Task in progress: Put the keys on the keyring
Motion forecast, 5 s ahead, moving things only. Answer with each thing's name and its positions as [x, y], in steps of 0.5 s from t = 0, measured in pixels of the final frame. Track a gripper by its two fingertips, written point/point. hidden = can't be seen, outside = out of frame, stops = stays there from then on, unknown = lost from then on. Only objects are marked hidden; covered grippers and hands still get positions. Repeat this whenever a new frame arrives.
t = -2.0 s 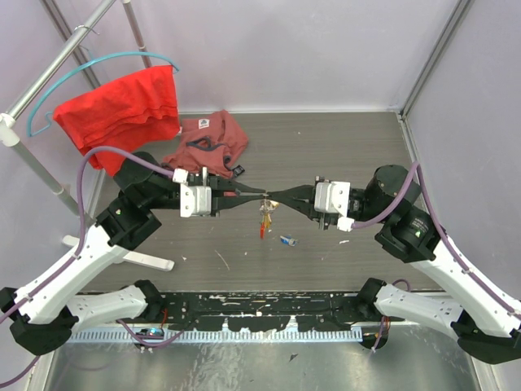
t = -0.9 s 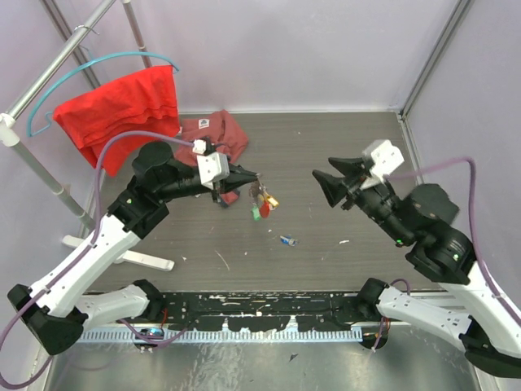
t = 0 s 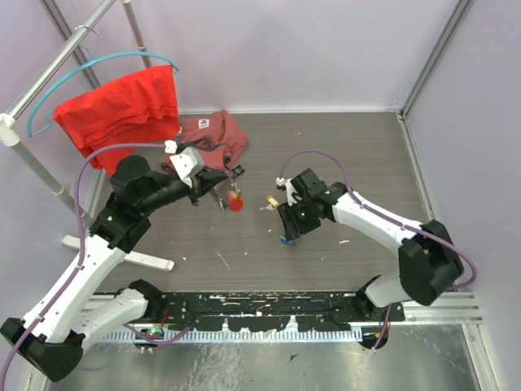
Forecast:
keyring with red and green tags: [231, 195] [233, 198] [236, 197] [237, 196] [241, 194] [259, 200] [257, 196] [262, 198] [263, 203] stops
key with blue tag: [288, 240] [288, 240] [288, 240] [289, 234] [292, 199] [284, 189] [275, 191] [273, 190] stops
robot's left gripper: [227, 173]/[227, 173] [229, 175]/[229, 175] [230, 175]/[230, 175] [230, 176]/[230, 176] [235, 173]/[235, 173] [252, 174]/[252, 174] [256, 178]/[256, 178] [262, 182]/[262, 182] stops
robot's right gripper: [289, 240]/[300, 234] [293, 242]/[302, 236] [296, 244]/[298, 242] [288, 233]/[288, 233] [293, 193]/[293, 193] [286, 182]/[286, 182] [276, 185]/[276, 185] [272, 182]/[272, 182] [267, 184]/[267, 184] [267, 181]/[267, 181] [270, 180]/[270, 180]

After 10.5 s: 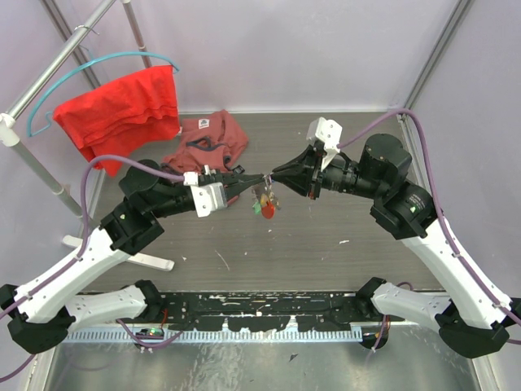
keyring with red and green tags: [263, 199] [266, 200] [269, 201] [269, 202] stops
key with blue tag: [271, 187] [274, 189] [277, 190] [277, 191] [277, 192] [277, 193] stops
robot's left gripper: [264, 177]/[264, 177] [265, 178]/[265, 178] [267, 179]/[267, 179] [268, 181]/[268, 181] [270, 182]/[270, 182] [270, 182]/[270, 182] [270, 182]/[270, 182] [271, 182]/[271, 182] [272, 184]/[272, 184] stops
robot's right gripper: [272, 175]/[273, 171] [279, 178]/[283, 167] [282, 177]/[282, 175] [281, 180]/[282, 175] [278, 180]/[279, 176] [274, 183]/[275, 181] [275, 185]/[276, 180] [276, 186]/[277, 179] [275, 187]/[277, 177] [273, 187]/[274, 182] [276, 185]/[276, 185]

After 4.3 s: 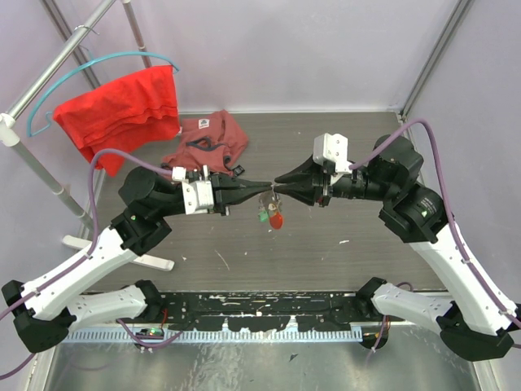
keyring with red and green tags: [271, 207] [269, 209] [276, 199] [275, 210] [274, 215] [273, 216] [270, 211] [266, 206] [253, 203] [248, 200] [254, 201]
key with blue tag: [278, 199] [275, 198] [282, 193] [283, 205] [283, 211] [281, 211] [274, 203] [267, 196] [259, 194] [258, 194] [263, 195]
robot's left gripper: [272, 185]/[272, 185] [272, 184]/[272, 184] [265, 174]/[269, 189] [264, 185]/[267, 196] [270, 188]/[272, 197] [274, 193]/[275, 199] [272, 195]/[272, 195] [256, 176]/[256, 176] [248, 176]/[248, 176] [243, 178]/[243, 178] [249, 177]/[249, 177]
robot's right gripper: [274, 188]/[275, 181] [274, 185]/[274, 185] [281, 180]/[281, 180] [278, 197]/[278, 197] [279, 197]/[279, 197] [278, 200]/[278, 200] [276, 201]/[278, 193] [276, 180]/[280, 168] [261, 178]/[265, 165] [272, 171]/[271, 156] [255, 186]/[254, 173]

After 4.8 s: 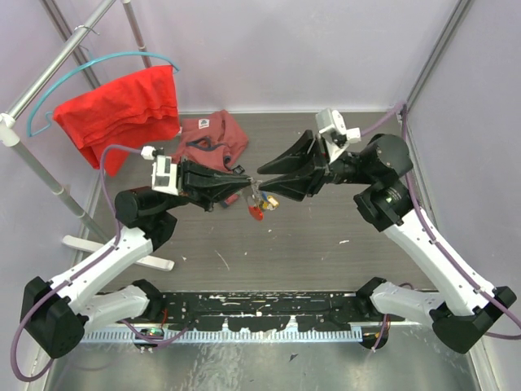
keyring with red and green tags: [254, 200] [254, 201] [254, 202] [254, 203] [264, 203] [262, 219] [264, 219] [264, 218] [263, 215] [261, 217] [258, 216]
key with blue tag: [263, 195] [262, 195] [262, 196] [261, 197] [271, 196] [274, 205] [275, 207] [274, 208] [270, 209] [267, 206] [264, 198]
robot's left gripper: [249, 178]/[249, 178] [249, 178]/[249, 178] [249, 177]/[249, 177] [251, 177]/[251, 177] [249, 174]/[250, 184] [252, 187]/[253, 196] [258, 190]/[258, 199] [263, 193]/[263, 201] [264, 196]/[264, 196] [260, 195]/[260, 195] [255, 184]/[255, 184]
robot's right gripper: [260, 184]/[258, 170] [255, 184]/[254, 173] [255, 184]/[254, 176] [253, 181]/[253, 181] [264, 179]/[264, 179] [266, 195]/[266, 195] [268, 196]/[268, 196] [266, 198]/[266, 198] [265, 198]/[265, 198] [269, 192]/[272, 180] [266, 178]/[274, 170]

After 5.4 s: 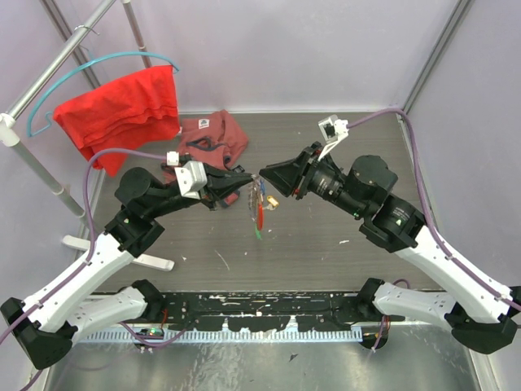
keyring with red and green tags: [256, 207] [253, 196] [252, 195] [251, 194] [250, 194] [252, 201] [256, 210] [255, 211] [255, 216] [258, 215] [264, 222]
key with blue tag: [262, 190] [260, 189] [260, 188] [259, 188] [258, 189] [257, 192] [260, 202] [263, 206] [264, 205] [268, 203] [271, 213]
robot's left gripper: [252, 176]/[252, 176] [252, 175]/[252, 175] [252, 174]/[252, 174] [250, 173]/[250, 173] [249, 172]/[249, 172] [249, 172]/[249, 172] [251, 182]/[251, 182] [254, 185]/[254, 185] [254, 186]/[254, 186] [253, 176]/[255, 193] [256, 185]/[257, 198]
robot's right gripper: [262, 170]/[267, 168] [259, 174]/[263, 172] [261, 174]/[261, 174] [261, 174]/[261, 174] [258, 176]/[259, 175] [261, 176]/[266, 171] [264, 191]/[266, 181] [259, 195]/[260, 184] [257, 190]/[258, 188] [263, 185]/[263, 185] [266, 198]/[266, 198]

